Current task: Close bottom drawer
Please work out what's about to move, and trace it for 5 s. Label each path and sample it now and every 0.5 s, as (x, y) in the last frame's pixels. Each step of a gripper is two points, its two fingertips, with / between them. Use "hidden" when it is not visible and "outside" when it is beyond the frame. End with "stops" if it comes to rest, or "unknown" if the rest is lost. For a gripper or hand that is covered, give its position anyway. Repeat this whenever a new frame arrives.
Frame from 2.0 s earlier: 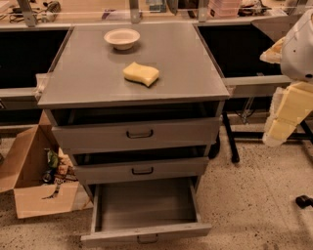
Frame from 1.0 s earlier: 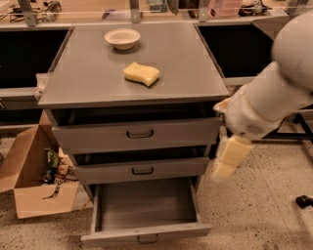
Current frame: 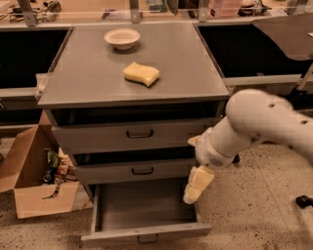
robot gripper with yellow fingers: (187, 201)/(188, 142) (174, 225)/(178, 172) (170, 233)/(175, 183) (169, 233)/(174, 192) (171, 229)/(172, 214) (170, 226)/(170, 221) (170, 225)/(170, 223) (174, 242)/(173, 239) (179, 248)/(179, 248) (185, 247)/(184, 245) (187, 239)/(186, 236)

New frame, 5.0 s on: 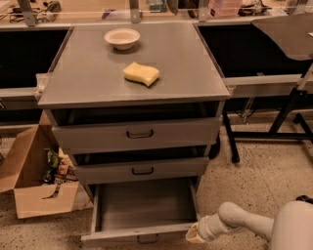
gray bottom drawer with black handle: (146, 212) (146, 211) (146, 211) (146, 209) (145, 202) (145, 202) (145, 202) (145, 200) (145, 196) stops
robot gripper with yellow fingers: (187, 239)/(186, 236) (188, 238)/(187, 235) (188, 238)/(188, 235) (190, 247)/(188, 228) (196, 248)/(190, 218) (190, 242)/(189, 221) (188, 226)/(188, 223) (188, 221)/(187, 219) (187, 214)/(186, 212) (182, 212)/(181, 210) (177, 210)/(177, 208)

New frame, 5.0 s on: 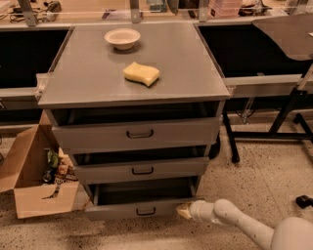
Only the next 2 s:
gray bottom drawer with black handle: (145, 194) (145, 191) (144, 189) (144, 187) (145, 186)
robot gripper with yellow fingers: (177, 210)/(177, 208) (172, 204)/(172, 202) (173, 201)/(173, 198) (174, 199)/(173, 196) (172, 198)/(172, 195)

